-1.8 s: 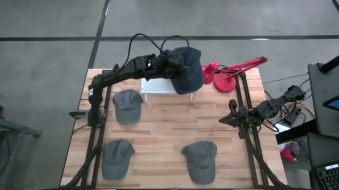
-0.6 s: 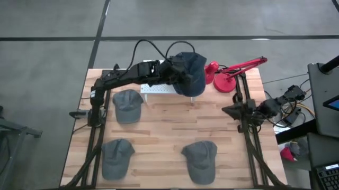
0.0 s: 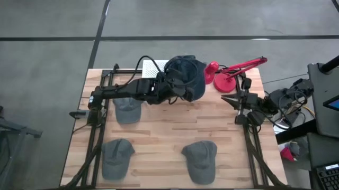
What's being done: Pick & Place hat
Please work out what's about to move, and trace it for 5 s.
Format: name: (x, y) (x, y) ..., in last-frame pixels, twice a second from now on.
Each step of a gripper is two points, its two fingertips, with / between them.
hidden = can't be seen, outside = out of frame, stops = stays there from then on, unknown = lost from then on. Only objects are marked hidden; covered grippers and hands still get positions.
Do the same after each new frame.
navy blue cap: (190, 80) (192, 84) (194, 87) (196, 89) (197, 89) (197, 90) (198, 88) (199, 85) (192, 81) (183, 73) (181, 70)
robot's left gripper: (185, 79)/(185, 79) (186, 84)/(187, 84) (188, 85)/(188, 86) (190, 87)/(190, 87) (191, 88)/(191, 88) (191, 88)/(192, 88) (190, 88)/(192, 90) (175, 93)/(177, 95) (161, 96)/(163, 97) (155, 96)/(157, 97) (149, 96)/(151, 97)
robot's right gripper: (221, 98)/(221, 97) (214, 91)/(217, 82) (203, 86)/(208, 73) (197, 84)/(202, 71) (193, 86)/(196, 74) (196, 78)/(196, 78) (204, 71)/(204, 71) (201, 74)/(201, 74) (190, 72)/(190, 72) (183, 61)/(183, 61) (179, 55)/(179, 55)

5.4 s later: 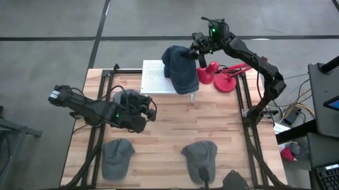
robot's right gripper: (181, 55)/(181, 55) (181, 56)/(181, 56) (184, 55)/(184, 55) (187, 57)/(187, 57) (190, 58)/(191, 55) (192, 60)/(193, 55) (195, 65)/(197, 58) (198, 63)/(201, 55) (207, 65)/(209, 57) (216, 83)/(216, 79) (219, 88)/(219, 88)

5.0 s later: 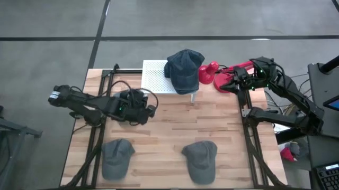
grey cap: (128, 106) (128, 106) (128, 106) (128, 106) (128, 106) (128, 106) (127, 105) (122, 94) (117, 84) (127, 72) (150, 73)
robot's left gripper: (148, 96)/(148, 96) (128, 90)/(128, 90) (128, 90)/(129, 90) (122, 100)/(130, 99) (123, 101)/(131, 100) (124, 105)/(131, 103) (127, 106)/(127, 106) (121, 100)/(121, 100) (113, 83)/(113, 83) (124, 67)/(124, 67) (146, 68)/(146, 68)

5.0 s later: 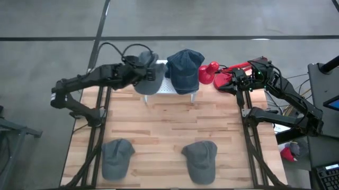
grey cap: (150, 73) (156, 70) (155, 72) (153, 73) stops
robot's left gripper: (146, 68)/(146, 68) (153, 65)/(153, 65) (148, 66)/(148, 66) (147, 67)/(147, 67) (152, 69)/(152, 69) (153, 71)/(154, 70) (153, 72)/(155, 72) (150, 69)/(155, 69) (148, 68)/(154, 68) (143, 101)/(149, 102) (126, 141)/(132, 141)

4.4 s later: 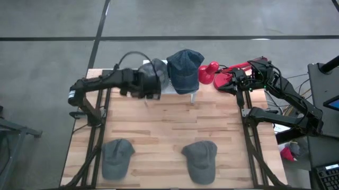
grey cap: (117, 159) (117, 159) (117, 159) (117, 159) (117, 159) (117, 159) (117, 158) (117, 158) (118, 157) (128, 155) (136, 136)
robot's left gripper: (144, 94)/(150, 95) (131, 134)/(138, 134) (122, 151)/(129, 150) (120, 153)/(126, 153) (118, 155)/(124, 154) (115, 157)/(122, 157) (116, 158)/(122, 157) (119, 158)/(123, 158) (125, 156)/(125, 156) (131, 154)/(131, 154) (140, 134)/(140, 134)
robot's right gripper: (217, 89)/(217, 89) (217, 89)/(217, 89) (217, 89)/(217, 89) (221, 93)/(221, 93) (224, 89)/(224, 89) (227, 88)/(227, 88) stops

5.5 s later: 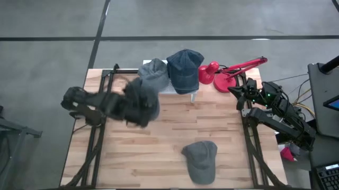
grey cap: (144, 99) (149, 71) (151, 68) (153, 73) (153, 74) (154, 75) stops
robot's left gripper: (147, 98)/(147, 98) (148, 68)/(148, 68) (151, 63)/(152, 63) (153, 68)/(154, 68) (157, 72)/(157, 72) (155, 72)/(159, 72) (155, 73)/(160, 73) (153, 67)/(158, 66) (154, 61)/(159, 61) (157, 68)/(162, 68) (157, 61)/(162, 61)

